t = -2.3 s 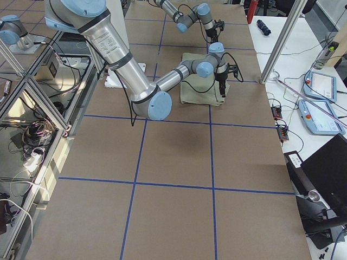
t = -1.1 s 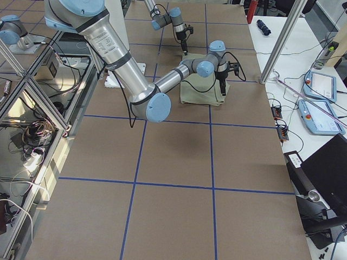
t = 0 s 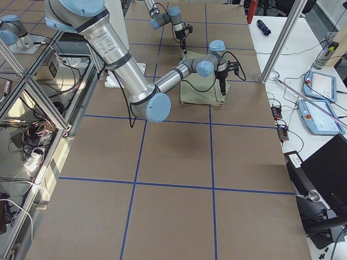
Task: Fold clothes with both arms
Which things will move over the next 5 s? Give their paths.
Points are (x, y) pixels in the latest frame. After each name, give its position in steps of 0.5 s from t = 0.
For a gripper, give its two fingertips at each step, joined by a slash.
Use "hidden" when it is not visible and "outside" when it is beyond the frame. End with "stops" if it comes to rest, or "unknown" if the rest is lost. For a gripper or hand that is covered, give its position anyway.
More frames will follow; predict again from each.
olive green shirt: (204, 79) (208, 72) (218, 65) (221, 64) (222, 63) (222, 63) (222, 63) (222, 63) (222, 63) (222, 64) (220, 65)
robot's left gripper: (186, 54)/(186, 54) (203, 46)/(203, 46) (230, 42)/(230, 42) (239, 39)/(238, 40) (234, 36)/(231, 43) (231, 36)/(228, 42) stops
robot's right gripper: (223, 85)/(224, 95) (223, 85)/(224, 95) (223, 84)/(224, 94) (221, 80)/(221, 90) (222, 71)/(220, 80) (220, 72)/(218, 77) (218, 74)/(217, 80) (217, 76)/(217, 81) (216, 77)/(216, 81) stops

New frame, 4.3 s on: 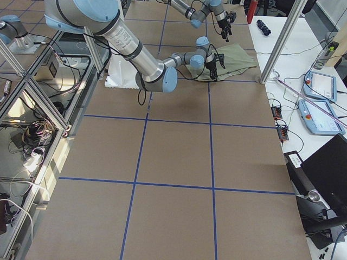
olive green shirt: (222, 63) (220, 64) (219, 65) (215, 68) (209, 72) (203, 77) (201, 79) stops
robot's right gripper: (216, 77)/(216, 81) (216, 79)/(216, 80) (214, 77)/(214, 77) (198, 82)/(198, 82) (180, 86)/(180, 86) (178, 80)/(178, 86) (177, 78)/(177, 83) (173, 80)/(175, 84) (170, 82)/(172, 86) stops

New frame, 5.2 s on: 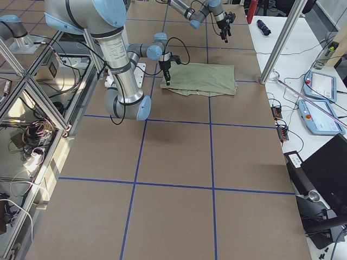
robot's left gripper: (229, 37)/(226, 43) (228, 39)/(225, 45) (227, 39)/(224, 45) (226, 41)/(223, 46) (225, 42)/(222, 47) (225, 42)/(222, 47) (225, 42)/(222, 47) (223, 43)/(220, 48) (206, 49)/(204, 52) (178, 55)/(178, 56) (166, 61)/(169, 63)
robot's right gripper: (168, 85)/(168, 85) (165, 91)/(165, 91) (168, 86)/(169, 91) (185, 81)/(187, 89) (192, 87)/(193, 94) (193, 92)/(195, 98) (198, 99)/(201, 106) (202, 93)/(204, 101) (198, 82)/(197, 93) (181, 76)/(177, 88) (175, 74)/(170, 86)

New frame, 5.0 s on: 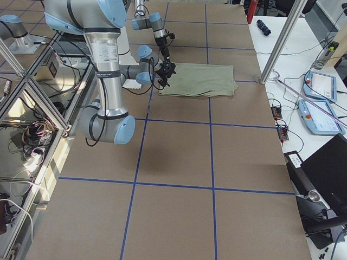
robot's right gripper: (175, 74)/(170, 86) (174, 75)/(169, 86) (174, 75)/(168, 86) (173, 75)/(168, 86) (173, 75)/(168, 87) (172, 75)/(167, 86) (171, 75)/(165, 86) (168, 78)/(161, 87) (168, 82)/(162, 90) (168, 84)/(163, 90) (167, 85)/(166, 86)

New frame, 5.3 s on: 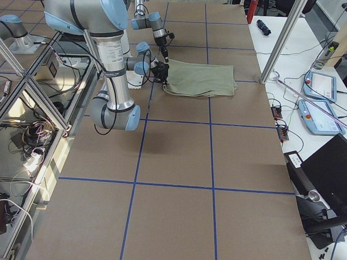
olive green shirt: (198, 79) (192, 78) (186, 78) (184, 78) (186, 79) stops
robot's left gripper: (167, 63)/(167, 63) (160, 45)/(160, 45) (158, 37)/(158, 37) (180, 49)/(180, 49) (194, 56)/(194, 56) (198, 60)/(198, 60) (201, 55)/(201, 59) (202, 51)/(200, 56) stops
robot's right gripper: (167, 84)/(167, 84) (160, 68)/(159, 68) (160, 61)/(159, 62) (180, 70)/(179, 71) (190, 77)/(189, 77) (195, 80)/(194, 81) (201, 75)/(197, 82) (190, 72)/(186, 81) (188, 77)/(185, 84) (204, 82)/(202, 89) (215, 84)/(213, 91)

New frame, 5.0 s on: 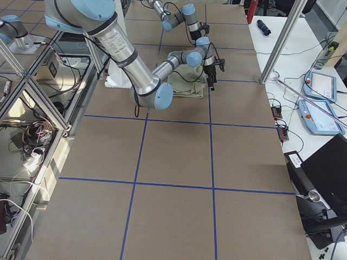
robot's right gripper: (215, 84)/(213, 91) (207, 75)/(204, 82) (197, 83)/(196, 89) (202, 91)/(204, 95) (211, 89)/(213, 95) (206, 77)/(205, 85) (201, 79)/(199, 86) (201, 82)/(200, 87) (201, 84)/(201, 84) (205, 87)/(205, 87) (206, 87)/(205, 88)

